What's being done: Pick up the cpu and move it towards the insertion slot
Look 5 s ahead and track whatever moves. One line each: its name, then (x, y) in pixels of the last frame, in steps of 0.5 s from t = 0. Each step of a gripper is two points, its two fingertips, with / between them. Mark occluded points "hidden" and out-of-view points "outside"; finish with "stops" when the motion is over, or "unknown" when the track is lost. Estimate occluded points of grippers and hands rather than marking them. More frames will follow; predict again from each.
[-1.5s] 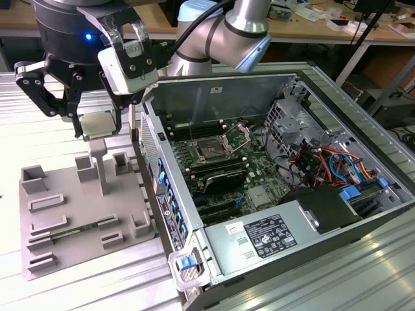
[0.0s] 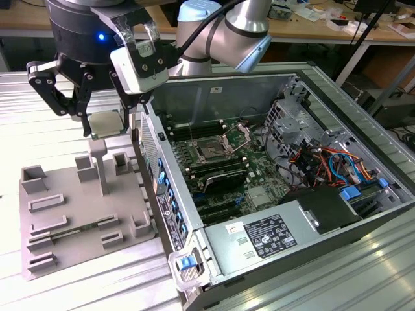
square silver CPU chip: (106, 124) (109, 123) (112, 123) (116, 123) (119, 123) (123, 122) (125, 122) (128, 122) (131, 121) (135, 121) (138, 121)
gripper: (123, 124)/(90, 129) (126, 123)/(94, 129) (130, 123)/(98, 128) (133, 123)/(101, 128) (135, 122)/(104, 128) (138, 122)/(107, 127) (141, 122)/(110, 127) (144, 121)/(113, 127) (147, 121)/(116, 126) (150, 121)/(120, 126) (153, 120)/(123, 126)

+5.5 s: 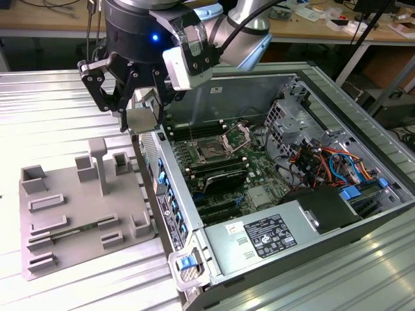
square silver CPU chip: (141, 120) (145, 120) (148, 120) (150, 119) (153, 119) (156, 118) (159, 118) (162, 118) (164, 117) (167, 117) (169, 117)
gripper: (156, 120)/(126, 125) (158, 120)/(129, 125) (161, 119)/(132, 124) (164, 119)/(135, 124) (167, 119)/(138, 124) (169, 118)/(141, 123) (171, 118)/(143, 123) (175, 118)/(147, 123) (177, 118)/(149, 122) (179, 117)/(152, 122) (181, 117)/(154, 122)

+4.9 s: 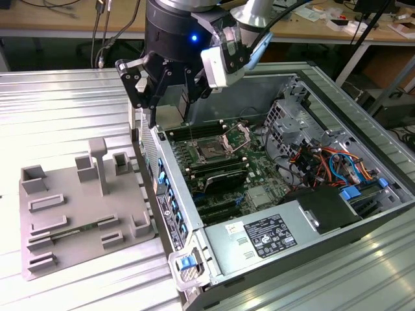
square silver CPU chip: (169, 117) (171, 117) (173, 117) (176, 116) (178, 116) (180, 116) (182, 115) (184, 115) (186, 115) (188, 115) (189, 115)
gripper: (181, 117)/(153, 122) (183, 117)/(156, 122) (185, 117)/(158, 121) (187, 116)/(161, 121) (189, 116)/(163, 121) (191, 116)/(165, 121) (193, 116)/(167, 120) (195, 115)/(169, 120) (196, 115)/(170, 120) (198, 115)/(172, 120) (199, 115)/(174, 120)

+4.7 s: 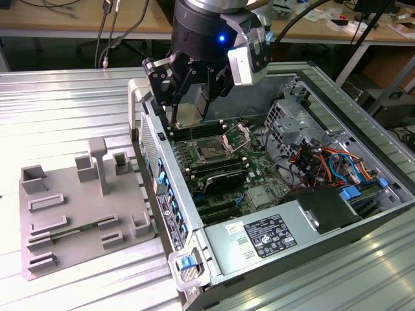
square silver CPU chip: (189, 115) (190, 115) (191, 115) (193, 114) (194, 114) (196, 114) (199, 114) (201, 113) (203, 113) (206, 113) (207, 113)
gripper: (199, 115)/(173, 120) (200, 115)/(174, 119) (201, 115)/(176, 119) (202, 115)/(177, 119) (204, 114)/(179, 119) (206, 114)/(181, 119) (208, 114)/(183, 118) (211, 114)/(186, 118) (212, 113)/(188, 118) (215, 113)/(190, 118) (217, 113)/(193, 117)

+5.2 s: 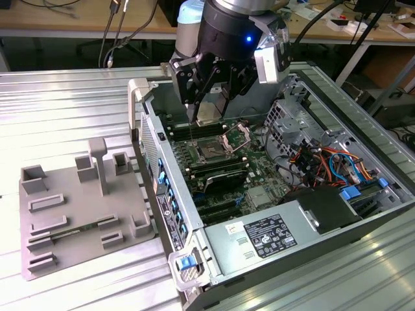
square silver CPU chip: (208, 113) (210, 112) (212, 112) (214, 112) (216, 112) (218, 111) (220, 111) (222, 111) (224, 111) (226, 111) (228, 110)
gripper: (217, 113)/(193, 117) (219, 113)/(195, 117) (221, 112)/(197, 117) (223, 112)/(199, 117) (224, 112)/(201, 116) (226, 112)/(203, 116) (228, 112)/(205, 116) (230, 111)/(207, 116) (231, 111)/(209, 115) (233, 111)/(211, 115) (235, 111)/(213, 115)

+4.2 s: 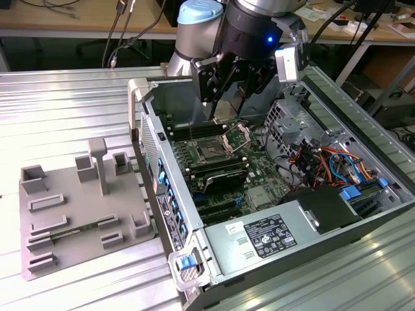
square silver CPU chip: (225, 111) (227, 111) (229, 110) (231, 110) (233, 110) (236, 110) (238, 109) (241, 108) (247, 106) (250, 105) (250, 104)
gripper: (232, 111)/(209, 115) (234, 111)/(212, 115) (236, 111)/(214, 115) (239, 110)/(217, 115) (241, 110)/(219, 114) (243, 110)/(221, 114) (245, 110)/(223, 114) (247, 110)/(225, 114) (256, 105)/(236, 108) stops

